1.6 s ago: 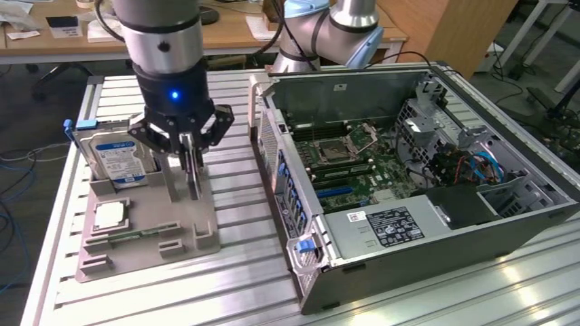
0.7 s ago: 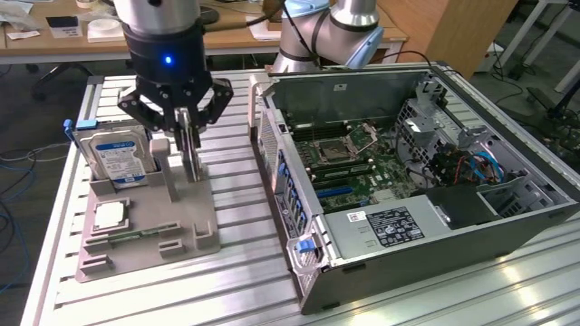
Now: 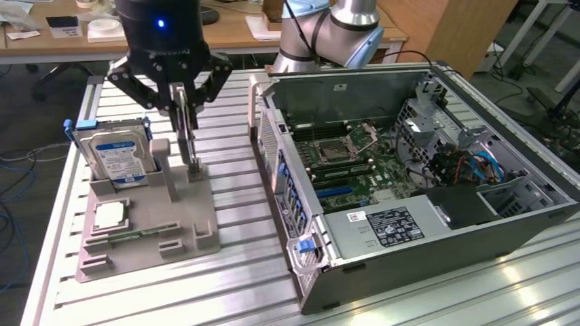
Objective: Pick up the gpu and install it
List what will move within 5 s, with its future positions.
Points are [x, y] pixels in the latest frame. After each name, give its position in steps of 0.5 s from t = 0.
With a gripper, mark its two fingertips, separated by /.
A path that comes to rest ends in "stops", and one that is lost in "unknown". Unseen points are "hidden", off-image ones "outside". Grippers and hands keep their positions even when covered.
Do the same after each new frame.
graphics card: [183, 124] [181, 111] [179, 103] [179, 102] [179, 101] [179, 100] [179, 100] [178, 96] [179, 93] [190, 92] [201, 91]
black two-finger gripper: [176, 129]/[194, 127] [174, 118]/[192, 115] [172, 111]/[191, 108] [172, 111]/[191, 108] [171, 110]/[191, 107] [171, 109]/[191, 107] [170, 109]/[190, 106] [169, 106]/[189, 103] [171, 103]/[190, 101] [182, 103]/[200, 101] [192, 102]/[210, 100]

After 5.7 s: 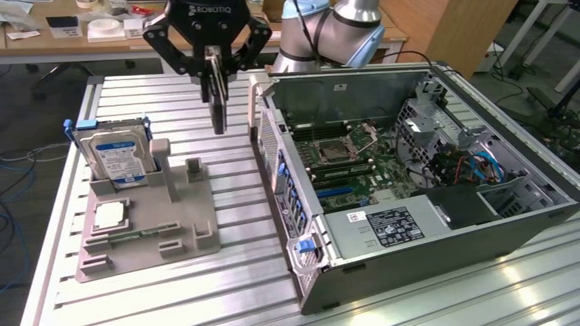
graphics card: [216, 91] [227, 90] [238, 89] [249, 89] [260, 88] [274, 87] [286, 86] [295, 85] [305, 85] [313, 84] [320, 83]
black two-finger gripper: [207, 101]/[224, 99] [218, 100]/[234, 98] [229, 99]/[245, 97] [240, 98]/[256, 96] [251, 97]/[266, 95] [264, 96]/[279, 94] [275, 95]/[290, 94] [285, 94]/[300, 92] [295, 94]/[309, 92] [304, 93]/[317, 91] [310, 92]/[324, 91]

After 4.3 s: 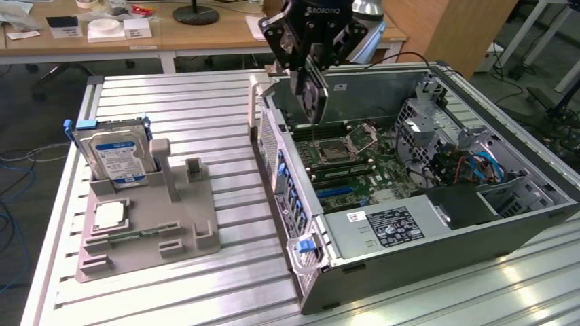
graphics card: [311, 84] [317, 84] [324, 83] [330, 83] [338, 81] [347, 81] [356, 80] [364, 79] [379, 77] [401, 75] [405, 75]
black two-finger gripper: [301, 93]/[314, 91] [308, 93]/[321, 91] [314, 92]/[328, 90] [321, 92]/[335, 90] [329, 91]/[342, 89] [338, 90]/[351, 88] [347, 89]/[359, 87] [355, 89]/[368, 87] [370, 87]/[383, 85] [394, 85]/[406, 83] [398, 85]/[410, 83]

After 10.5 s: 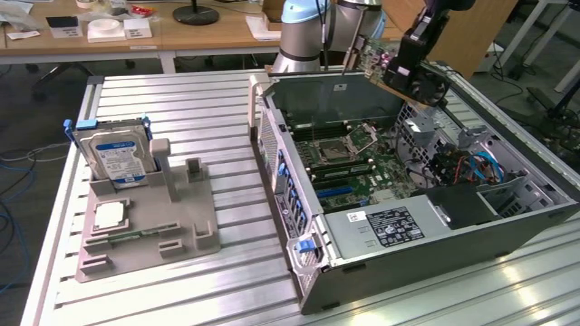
black two-finger gripper: [397, 85]/[405, 78] [398, 86]/[405, 78] [399, 86]/[405, 78] [400, 87]/[405, 79] [402, 87]/[405, 79] [404, 88]/[405, 79] [405, 89]/[405, 80] [406, 90]/[405, 81] [407, 91]/[404, 82] stops

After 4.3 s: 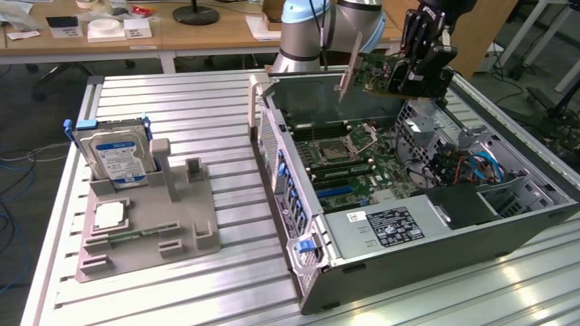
graphics card: [396, 76] [395, 79] [395, 81] [394, 84] [393, 86] [391, 90] [388, 94] [386, 98] [378, 104] [374, 109] [370, 113]
black two-finger gripper: [408, 91]/[404, 82] [407, 94]/[403, 85] [406, 96]/[402, 88] [406, 99]/[400, 90] [405, 101]/[399, 93] [403, 105]/[396, 96] [400, 108]/[393, 100] [397, 112]/[390, 103] [389, 117]/[383, 108] [385, 121]/[379, 112] [381, 125]/[376, 115]

